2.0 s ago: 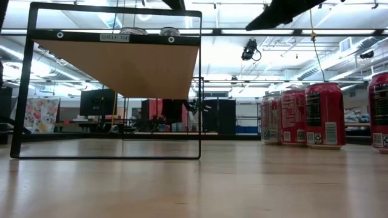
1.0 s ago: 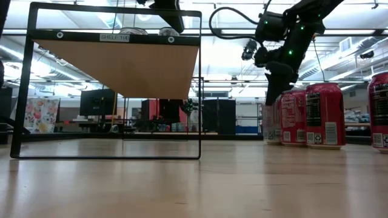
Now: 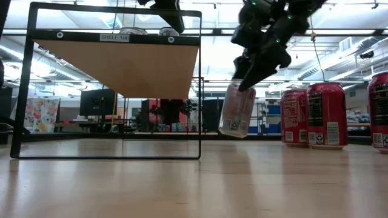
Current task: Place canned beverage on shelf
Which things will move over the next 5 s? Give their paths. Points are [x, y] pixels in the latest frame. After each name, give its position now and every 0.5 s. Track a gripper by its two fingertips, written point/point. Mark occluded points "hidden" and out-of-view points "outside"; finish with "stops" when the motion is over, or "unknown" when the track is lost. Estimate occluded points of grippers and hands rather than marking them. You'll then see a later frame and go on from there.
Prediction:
silver Diet Coke can: [237, 108] [230, 117] [232, 117] [221, 119] [221, 119] [220, 119] [218, 119] [219, 111] [217, 64] [193, 36] [178, 47]
robot's left gripper: [183, 32]/[182, 34] [182, 32]/[180, 34] [181, 32]/[180, 34] [181, 33]/[179, 35] [181, 15]/[179, 16] outside outside outside outside outside outside
robot's right gripper: [239, 88]/[229, 89] [232, 99]/[219, 98] [240, 95]/[226, 92] [248, 108]/[239, 97] [233, 96]/[232, 94] [223, 97]/[227, 99] [211, 104]/[217, 106] [214, 97]/[216, 99] [219, 45]/[213, 53] [198, 10]/[190, 21] [176, 30]/[172, 39]

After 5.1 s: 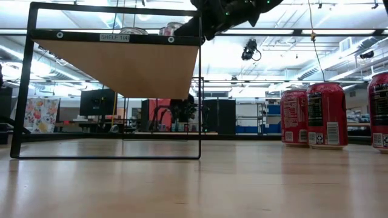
silver Diet Coke can: [175, 51] [172, 54] [174, 54] [174, 54] [170, 52] [168, 52] [166, 52] stops
robot's left gripper: outside outside outside outside outside outside outside outside [160, 18]/[160, 18] [163, 26]/[162, 26] [165, 34]/[165, 34]
robot's right gripper: [176, 32]/[172, 41] [176, 29]/[174, 38] [191, 17]/[186, 28] [193, 49]/[190, 55] [192, 40]/[186, 48] [189, 38]/[183, 45] [176, 48]/[174, 52] [185, 68]/[189, 64] [186, 41]/[185, 45] [186, 46]/[185, 49] [183, 35]/[181, 41]

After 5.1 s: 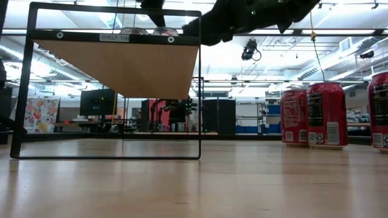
robot's left gripper: [165, 34]/[165, 34] [163, 34]/[163, 34] [163, 34]/[163, 33] [162, 23]/[162, 21] [156, 25]/[155, 25] [148, 20]/[145, 19] [152, 27]/[149, 28] [154, 18]/[150, 18] [156, 10]/[154, 8] stops
robot's right gripper: [183, 30]/[180, 39] [177, 37]/[174, 44] [178, 55]/[180, 58] [178, 45]/[176, 54] [175, 20]/[170, 35] [174, 23]/[171, 38] [178, 36]/[173, 49] [204, 44]/[199, 51] [254, 82]/[256, 82] [277, 106]/[282, 101] [293, 109]/[298, 106]

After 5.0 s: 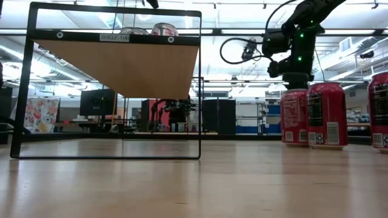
red Coca-Cola can: hidden hidden hidden [241, 103] [244, 112] [242, 114] [242, 114] [241, 114] [235, 115] [228, 116] [224, 106]
robot's left gripper: [157, 9]/[155, 7] [159, 8]/[158, 6] [163, 9]/[162, 6] [165, 11]/[165, 9] [164, 11]/[164, 9] [164, 11]/[164, 9] [164, 11]/[164, 9] [164, 11]/[164, 9] [164, 11]/[164, 9] [162, 10]/[161, 7] [161, 9]/[161, 6]
robot's right gripper: [295, 109]/[300, 106] [308, 109]/[311, 109] [271, 103]/[271, 102] [250, 87]/[237, 87] [261, 98]/[238, 100] [265, 104]/[241, 98] [269, 82]/[250, 83] [259, 92]/[242, 86] [253, 89]/[239, 84] [224, 89]/[224, 90] [220, 94]/[223, 98]

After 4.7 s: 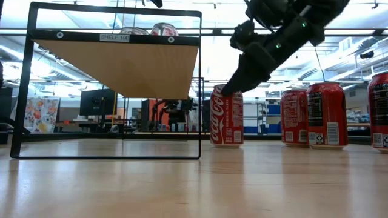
red Coca-Cola can: [227, 116] [221, 100] [214, 75] [201, 29] [188, 32] [176, 35] [170, 36] stops
robot's left gripper: [161, 9]/[160, 6] [161, 9]/[161, 6] [161, 9]/[160, 6] outside outside outside outside [152, 15]/[151, 13] [144, 39]/[141, 39] [154, 40]/[153, 40] [157, 36]/[156, 36]
robot's right gripper: [221, 94]/[224, 97] [220, 94]/[222, 98] [216, 51]/[211, 58] outside/[195, 5] outside/[172, 12] [172, 9]/[169, 22] outside/[168, 12] outside outside/[196, 11] [207, 17]/[198, 32] [208, 15]/[198, 31]

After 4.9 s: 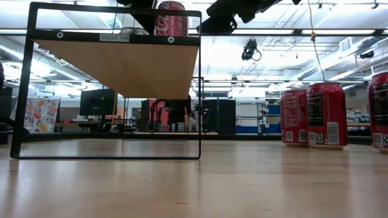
red Coca-Cola can: [170, 36] [159, 33] [153, 33] [147, 32] [133, 39] [126, 42] stops
robot's left gripper: [158, 39]/[157, 39] [151, 7]/[149, 5] outside [166, 7]/[164, 5] [153, 20]/[151, 19] [150, 22]/[148, 23] [169, 7]/[168, 6] [171, 11]/[171, 10] stops
robot's right gripper: [208, 14]/[198, 31] [188, 27]/[182, 41] [177, 30]/[172, 44] [206, 29]/[198, 43] [227, 21]/[219, 33] [243, 6]/[234, 19] [269, 47]/[261, 54] [284, 89]/[285, 90] [283, 93]/[285, 95] [281, 80]/[284, 86] [283, 99]/[285, 104]

